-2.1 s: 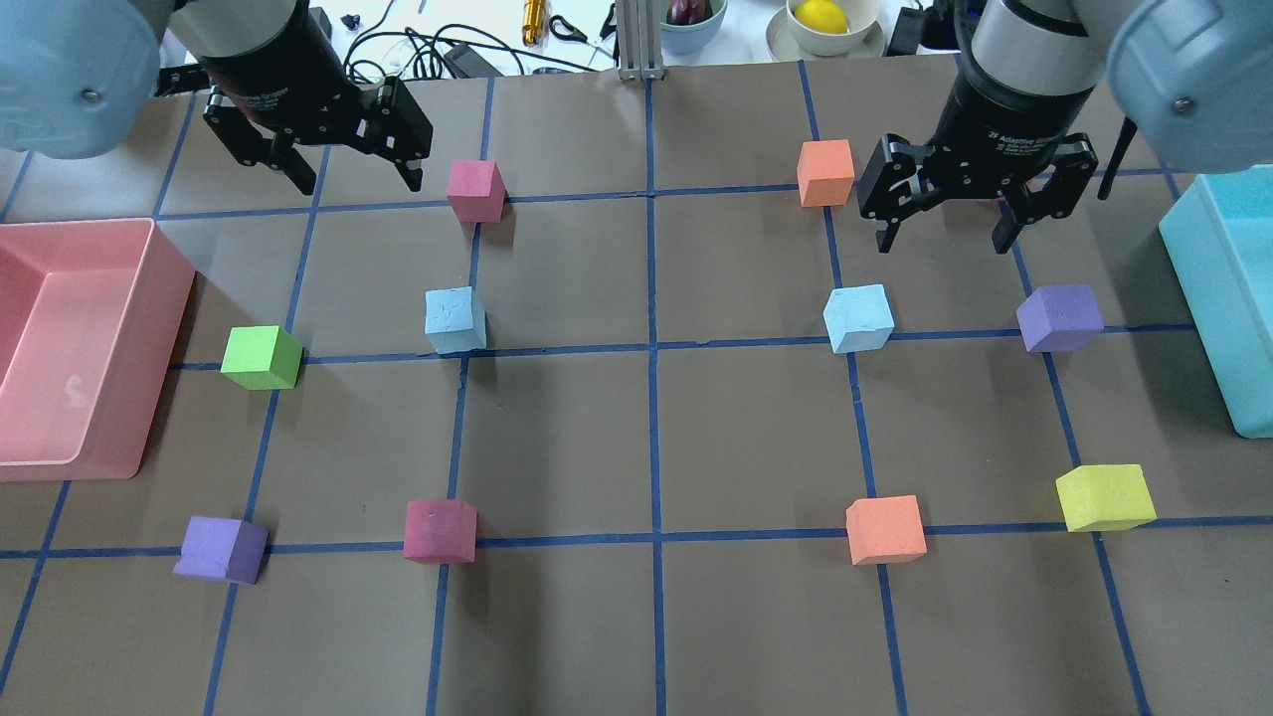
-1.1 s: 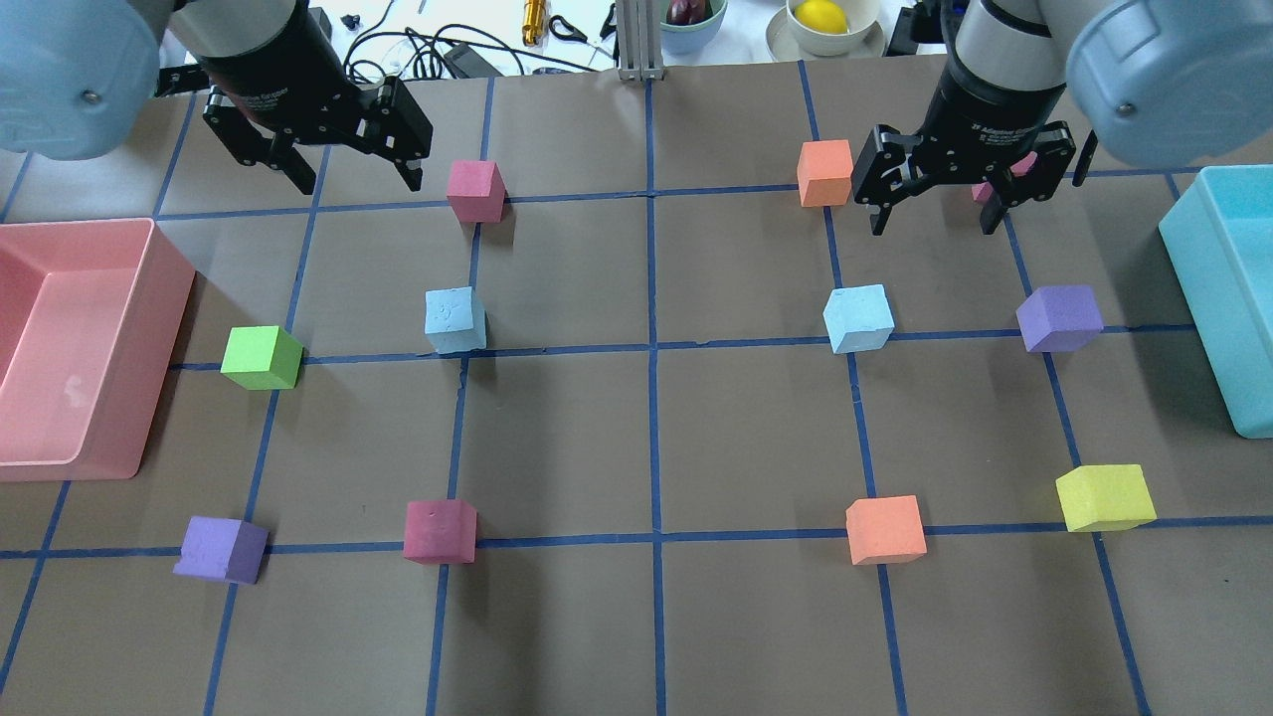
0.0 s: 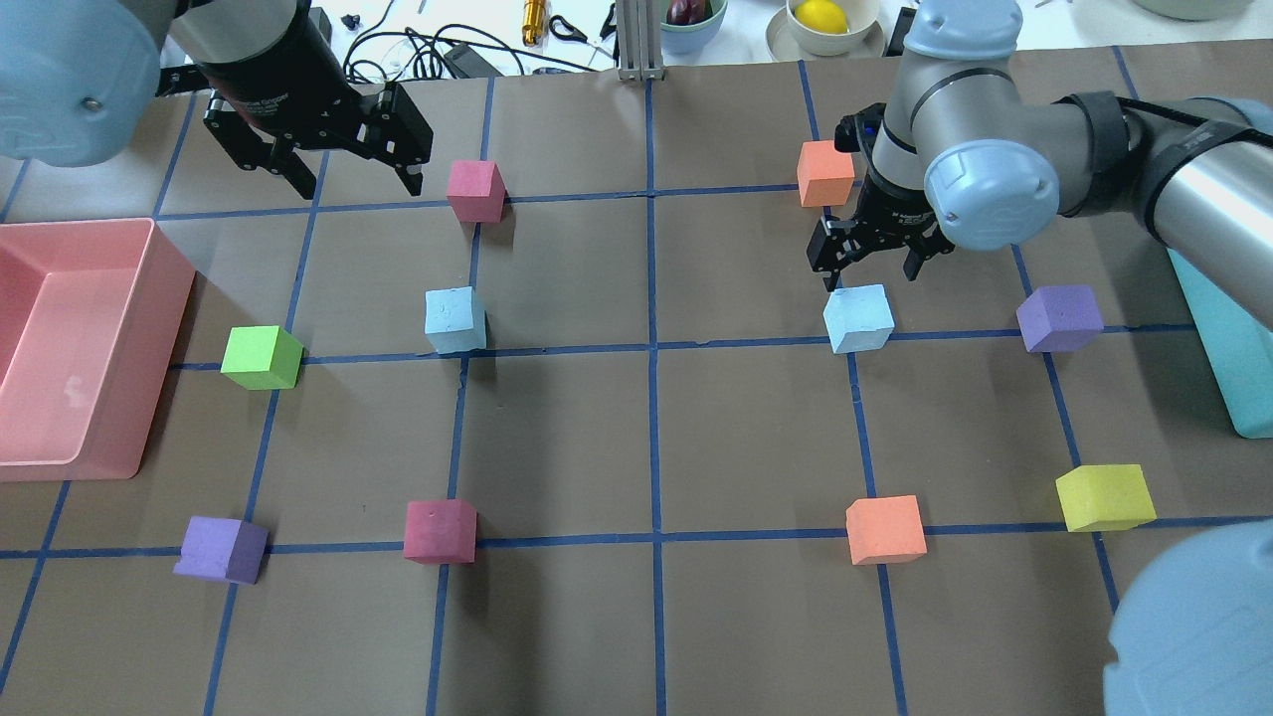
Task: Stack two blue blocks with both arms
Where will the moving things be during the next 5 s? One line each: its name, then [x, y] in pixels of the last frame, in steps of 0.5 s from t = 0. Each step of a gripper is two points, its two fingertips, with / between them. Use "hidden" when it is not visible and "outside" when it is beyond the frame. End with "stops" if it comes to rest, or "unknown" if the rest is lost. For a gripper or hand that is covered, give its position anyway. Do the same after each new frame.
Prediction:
light blue block: [859, 318] [859, 318] [859, 317] [857, 303] [847, 280] [783, 209] [696, 209] [667, 223] [654, 235] stops
light blue block: [455, 320] [455, 320] [455, 320] [455, 320] [455, 320] [455, 320] [455, 320] [455, 320] [455, 319] [454, 306] [455, 278]
robot's left gripper: [318, 192]/[416, 189] [319, 193]/[416, 190] [319, 191]/[415, 188] [344, 225]/[430, 224] [373, 250]/[451, 249] [401, 283]/[472, 283] [409, 308]/[477, 309] [414, 316]/[481, 317] [428, 315]/[474, 315] [434, 296]/[466, 297] [433, 268]/[466, 268]
robot's right gripper: [832, 283]/[906, 274] [827, 302]/[897, 293] [825, 315]/[894, 305] [826, 333]/[889, 325] [830, 289]/[873, 285] [759, 215]/[802, 215] [674, 214]/[714, 216] [648, 229]/[686, 232] [634, 243]/[671, 245] [633, 248]/[672, 249] [622, 238]/[687, 241]

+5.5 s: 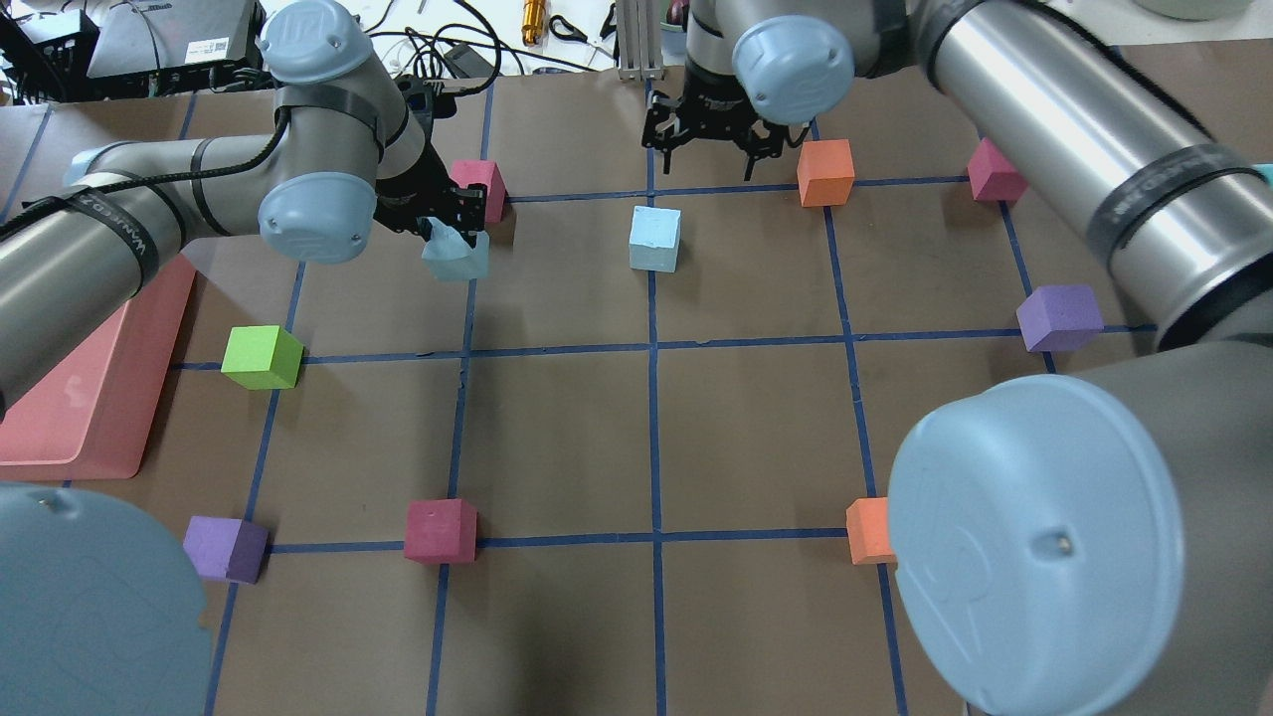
light blue block: [455, 249] [515, 215] [592, 198] [635, 201] [644, 209] stops
robot's left gripper: [438, 243]/[471, 242] [492, 203]/[526, 200] [575, 188]/[609, 183] [618, 193]/[652, 188] [628, 202]/[662, 198] [630, 209]/[664, 205] [624, 208]/[682, 202] [592, 178]/[665, 174] [435, 157]/[520, 163] [312, 204]/[411, 205] [264, 246]/[369, 243]
robot's right gripper: [671, 169]/[744, 176] [805, 138]/[891, 139] [857, 208]/[954, 204] [849, 206]/[948, 206] [844, 223]/[943, 222] [863, 245]/[964, 242] [878, 244]/[980, 240] stops

